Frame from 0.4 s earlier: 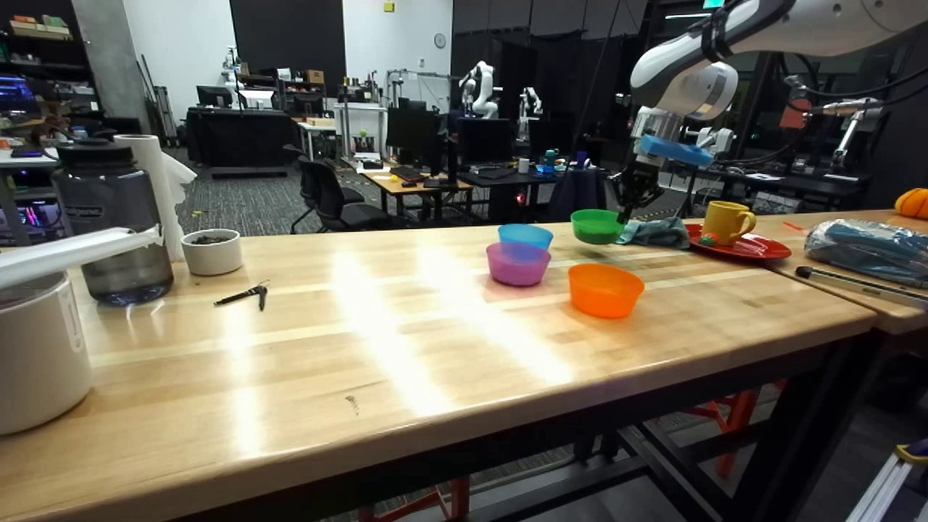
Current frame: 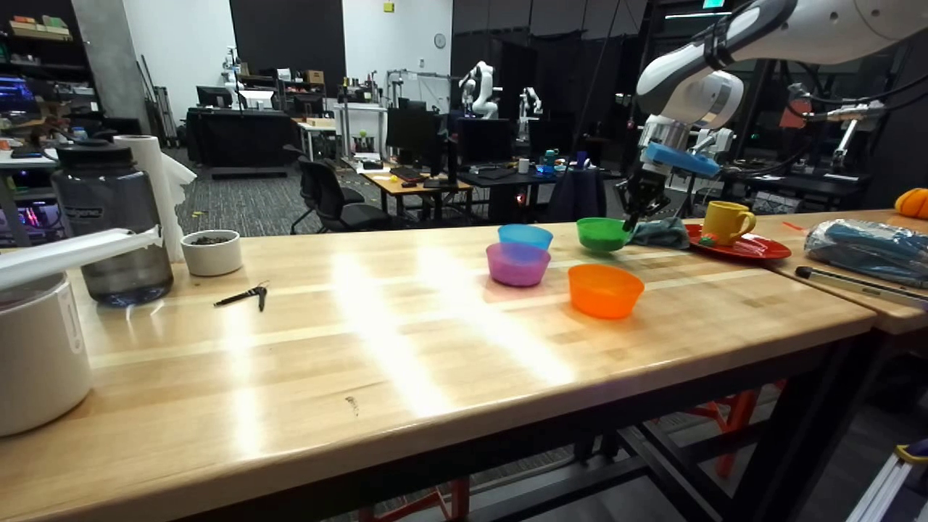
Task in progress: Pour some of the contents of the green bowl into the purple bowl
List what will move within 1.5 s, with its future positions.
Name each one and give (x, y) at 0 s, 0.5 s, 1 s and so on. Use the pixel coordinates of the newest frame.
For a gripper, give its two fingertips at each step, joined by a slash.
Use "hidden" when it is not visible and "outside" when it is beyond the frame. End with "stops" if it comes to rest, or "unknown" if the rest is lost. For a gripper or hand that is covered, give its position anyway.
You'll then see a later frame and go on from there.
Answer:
gripper: (628, 233)/(626, 233) (629, 243)/(627, 243) (633, 243)/(623, 240) (647, 232)/(620, 224)

